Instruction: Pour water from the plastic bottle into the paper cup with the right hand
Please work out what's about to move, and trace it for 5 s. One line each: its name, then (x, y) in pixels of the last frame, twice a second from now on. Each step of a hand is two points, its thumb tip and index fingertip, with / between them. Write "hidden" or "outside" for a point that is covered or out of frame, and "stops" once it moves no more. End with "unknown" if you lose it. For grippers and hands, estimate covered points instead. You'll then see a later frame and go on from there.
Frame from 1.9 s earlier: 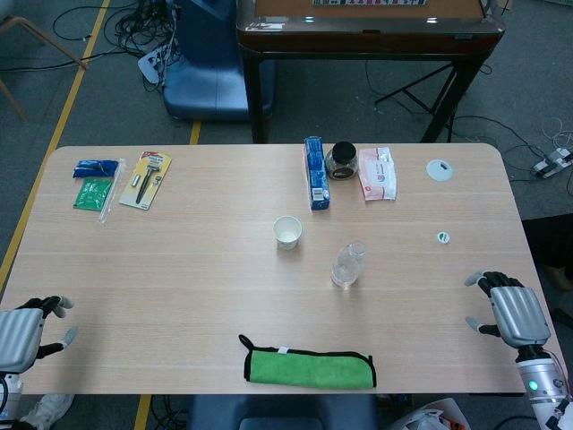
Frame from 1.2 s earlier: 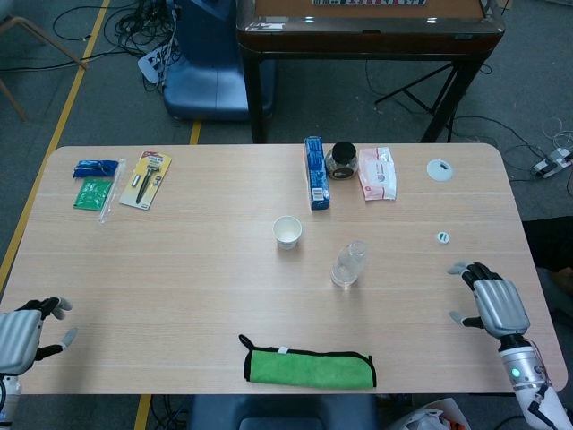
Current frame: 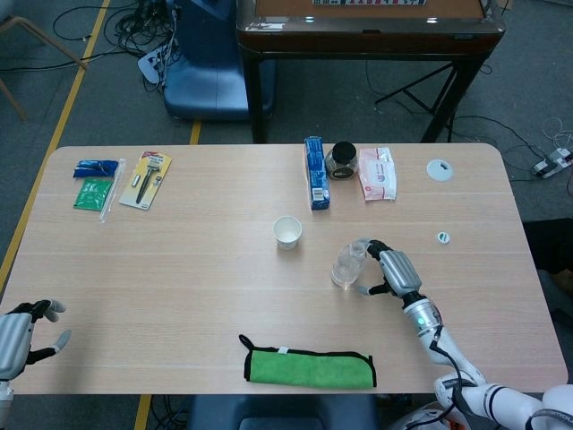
clear plastic bottle: (348, 265) (344, 267) (341, 268) (343, 266) (345, 256) (346, 235) (333, 225) (319, 222) (325, 216) (336, 212) (346, 213)
right robot hand: (357, 288)/(353, 245) (343, 289)/(340, 248) (336, 288)/(333, 250) (335, 284)/(337, 249) (337, 272)/(339, 240) (340, 251)/(338, 221) (335, 240)/(328, 211) (324, 235)/(314, 209) (331, 227)/(321, 203) (339, 223)/(329, 199) (343, 224)/(337, 200)

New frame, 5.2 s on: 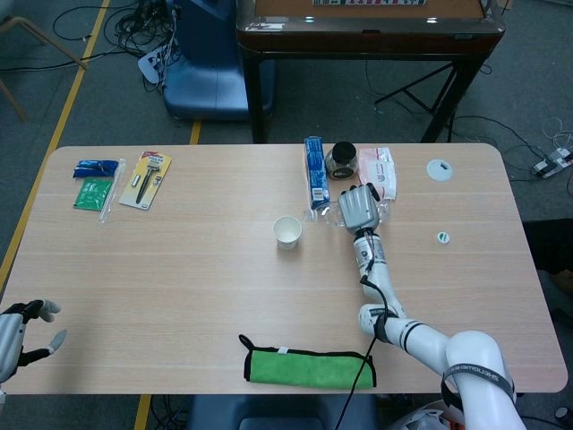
clear plastic bottle: (350, 214) (350, 216) (346, 214) (343, 211) (341, 209) (340, 209) (337, 213) (332, 220) (338, 230) (349, 244) (362, 252)
right robot hand: (345, 226)/(340, 201) (343, 228)/(339, 202) (338, 227)/(334, 202) (335, 224)/(330, 199) (332, 223)/(326, 197) (331, 223)/(325, 197) (332, 226)/(327, 200) (336, 234)/(329, 206) (340, 246)/(336, 215) (344, 260)/(345, 226) (354, 268)/(360, 233)

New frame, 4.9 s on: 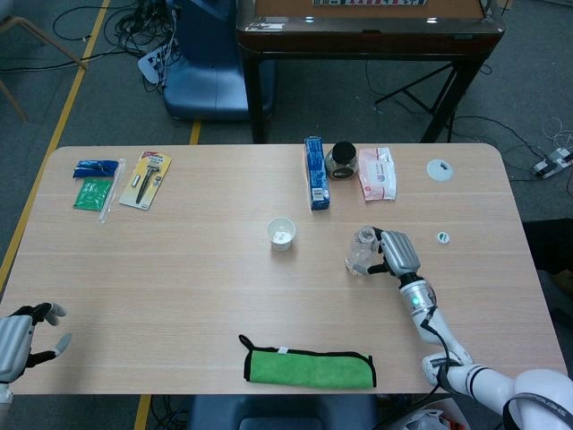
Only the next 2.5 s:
right robot hand: (354, 267)/(359, 232) (355, 273)/(362, 236) (370, 272)/(368, 234) (404, 279)/(400, 243) (442, 295)/(439, 258) (465, 316)/(462, 277)

